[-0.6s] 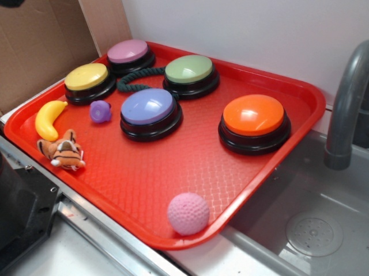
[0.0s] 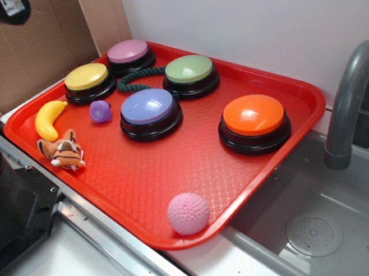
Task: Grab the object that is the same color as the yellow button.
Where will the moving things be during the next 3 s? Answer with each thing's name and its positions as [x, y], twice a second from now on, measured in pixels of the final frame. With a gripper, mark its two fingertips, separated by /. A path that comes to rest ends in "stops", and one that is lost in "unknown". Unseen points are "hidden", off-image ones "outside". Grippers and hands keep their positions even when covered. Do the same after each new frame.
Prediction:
yellow toy banana: [47, 119] [47, 119] [47, 119] [47, 119] [47, 119] [47, 114] [43, 99]
robot's right gripper: outside/[20, 16] outside/[35, 39] [2, 79]/[45, 74] [18, 110]/[59, 104] [33, 124]/[68, 120] [38, 121]/[63, 118] [44, 79]/[70, 80]

